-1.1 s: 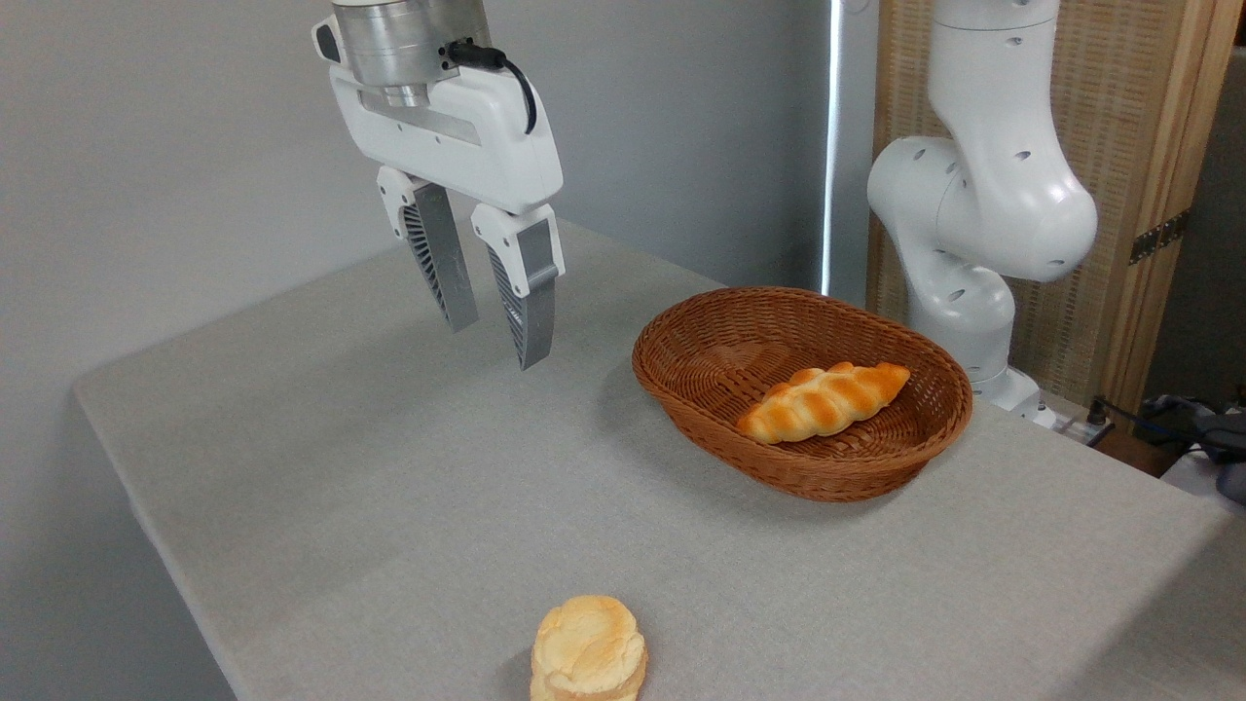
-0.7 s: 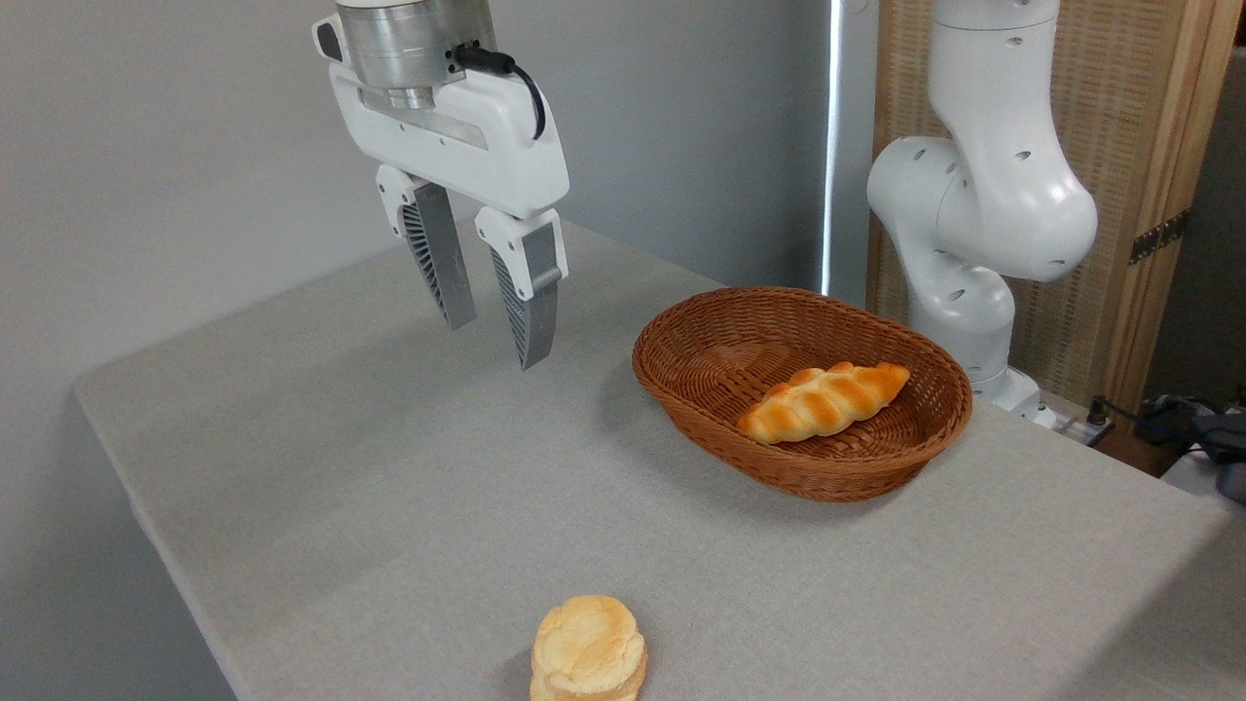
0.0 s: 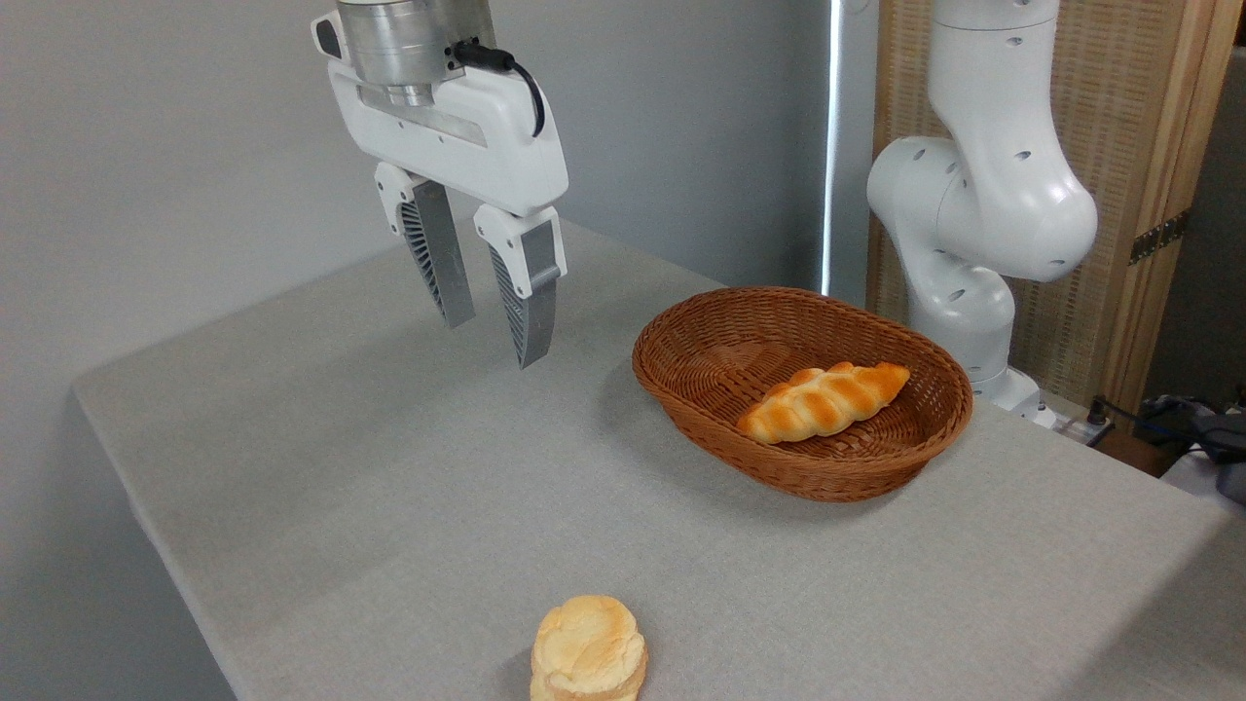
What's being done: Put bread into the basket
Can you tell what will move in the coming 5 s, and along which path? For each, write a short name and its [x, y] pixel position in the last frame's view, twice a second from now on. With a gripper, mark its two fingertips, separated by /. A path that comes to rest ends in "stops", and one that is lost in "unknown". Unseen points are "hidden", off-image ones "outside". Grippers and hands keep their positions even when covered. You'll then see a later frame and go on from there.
round bread bun: [588, 654] [588, 654] [588, 654] [588, 654] [589, 654] [591, 654] [594, 654] [596, 653] [592, 602] [585, 419] [660, 281]
robot gripper: [460, 323]/[532, 362] [468, 377]/[547, 422] [503, 473]/[585, 526] [529, 562]/[613, 622] [539, 620]/[623, 682] [555, 638]/[638, 693] [564, 642]/[642, 693] [576, 640]/[630, 681] [574, 584]/[617, 623] [574, 410]/[602, 434] [653, 281]/[671, 299]

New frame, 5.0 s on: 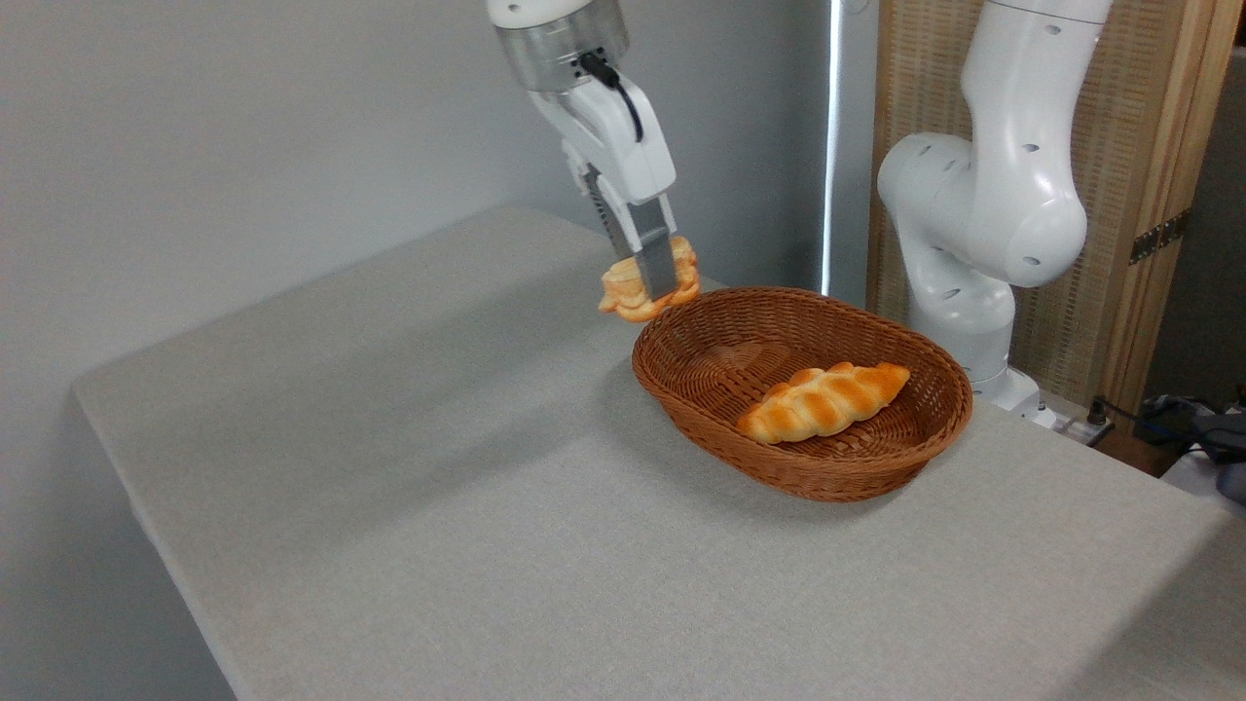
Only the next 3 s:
round bread bun: [650, 278] [750, 308] [724, 300] [746, 335] [753, 350] stops
robot gripper: [642, 278]/[662, 296] [744, 306]/[757, 323] [718, 298]/[734, 315] [674, 281]/[702, 317] [568, 271]/[613, 310] [475, 287]/[534, 332] [445, 294]/[507, 338]

